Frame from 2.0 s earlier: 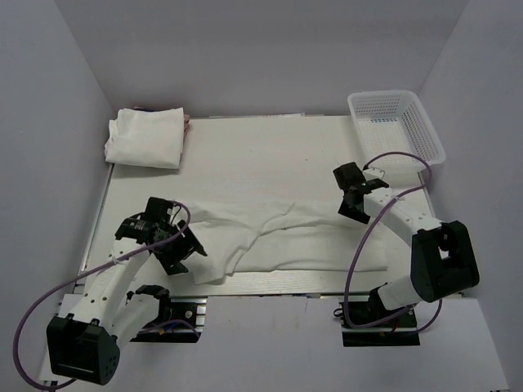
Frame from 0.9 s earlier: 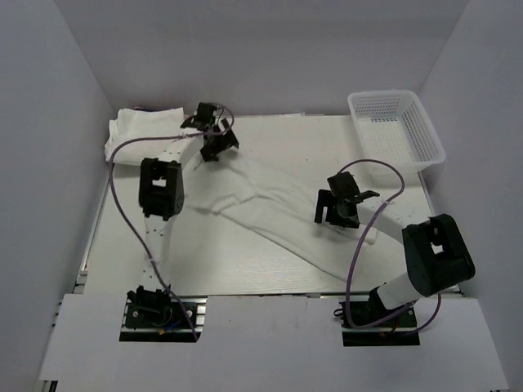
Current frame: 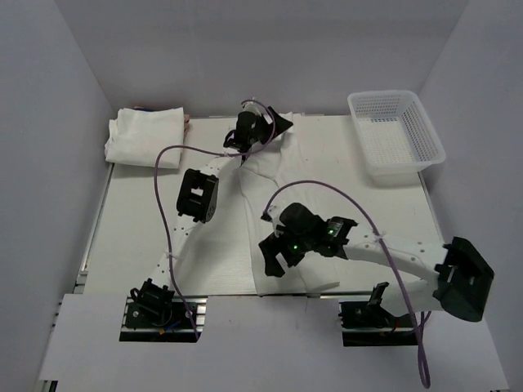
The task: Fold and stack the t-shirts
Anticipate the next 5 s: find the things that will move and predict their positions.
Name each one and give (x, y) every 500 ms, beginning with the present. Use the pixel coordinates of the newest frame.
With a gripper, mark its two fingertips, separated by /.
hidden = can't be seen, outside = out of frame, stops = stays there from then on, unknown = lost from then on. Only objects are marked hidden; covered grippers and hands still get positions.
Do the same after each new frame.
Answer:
white t-shirt with dark lettering: (281, 204) (279, 203) (279, 203) (279, 203) (279, 203) (279, 199) (277, 186) (275, 173) stops
robot's left gripper: (279, 132)/(292, 124) (259, 138)/(280, 135) (261, 272)/(284, 271) (249, 295)/(274, 295) (260, 295)/(266, 295) (270, 289)/(270, 289) (267, 243)/(267, 243) (255, 187)/(255, 187) (240, 181)/(254, 174) (227, 188)/(250, 179) (241, 221)/(262, 213)
robot's right gripper: (265, 272)/(282, 256) (295, 231)/(322, 228) (324, 250)/(351, 254) (320, 275)/(346, 276) (321, 281)/(338, 282) (329, 276)/(329, 276) (315, 227)/(315, 227) (308, 178)/(308, 178) (295, 163)/(305, 164) (286, 179)/(309, 180) (271, 169)/(291, 169)

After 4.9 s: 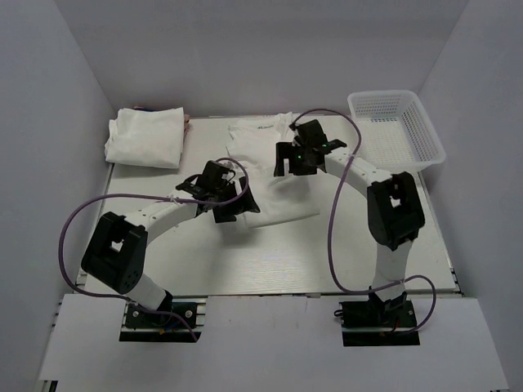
white t-shirt with dark lettering: (273, 171) (273, 171) (273, 171) (273, 171) (270, 174) (270, 174) (270, 176) (274, 188) (276, 180) (270, 163) (266, 160)
robot's left gripper: (238, 219)/(259, 211) (244, 227)/(265, 221) (244, 228)/(255, 226) (250, 227)/(250, 227) (247, 230)/(247, 230) (247, 229)/(247, 229) (247, 231)/(247, 231) (248, 232)/(248, 232) (245, 178)/(245, 178) (230, 146)/(230, 146) (218, 132)/(237, 123)
robot's right gripper: (275, 175)/(296, 174) (277, 148)/(298, 149) (310, 199)/(332, 202) (311, 214)/(322, 216) (319, 216)/(319, 216) (311, 216)/(322, 217) (315, 218)/(315, 218) (325, 225)/(325, 225) (313, 160)/(313, 160) (296, 125)/(296, 125) (281, 137)/(298, 139)

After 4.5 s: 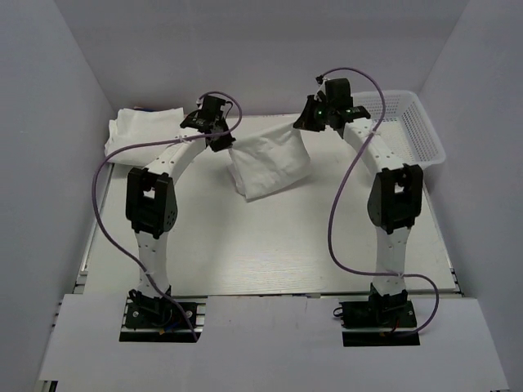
white t-shirt with dark lettering: (270, 162) (266, 160) (265, 160) (268, 171) (272, 189) (275, 207) (276, 202) (277, 197) stops
robot's left gripper: (229, 146)/(229, 146) (219, 132)/(238, 123) (244, 147)/(263, 140) (245, 184)/(264, 176) (233, 194)/(256, 188) (229, 197)/(242, 192) (241, 183)/(241, 183) (246, 172)/(246, 172) (241, 177)/(250, 174) (229, 177)/(251, 170) (229, 194)/(251, 188)
robot's right gripper: (295, 126)/(295, 126) (281, 136)/(299, 138) (272, 126)/(291, 126) (279, 179)/(296, 185) (289, 197)/(308, 195) (283, 167)/(303, 165) (291, 163)/(291, 163) (311, 163)/(311, 163) (304, 163)/(316, 163) (295, 172)/(313, 169) (294, 197)/(311, 196)

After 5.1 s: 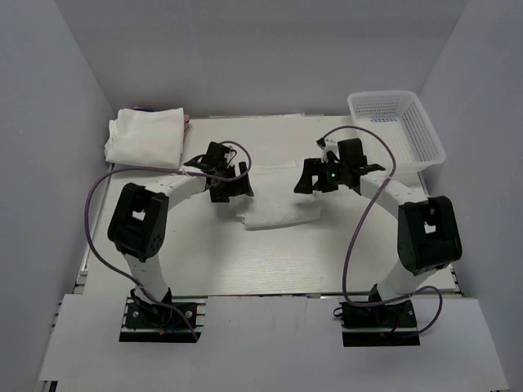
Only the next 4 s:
white t-shirt with dark lettering: (278, 197) (281, 194) (265, 179) (211, 152) (168, 133) (154, 132) (156, 137) stops
robot's left gripper: (230, 200)/(252, 194) (250, 201)/(255, 200) (240, 165)/(240, 165) (186, 132)/(186, 132) (138, 112)/(138, 113) (114, 115)/(114, 115) (102, 134)/(126, 128) (101, 128)/(126, 117) unknown
robot's right gripper: (295, 190)/(312, 188) (302, 178)/(322, 172) (313, 179)/(335, 172) (319, 178)/(342, 172) (319, 186)/(342, 180) (317, 179)/(340, 174) (316, 178)/(339, 174) (315, 166)/(338, 163) unknown

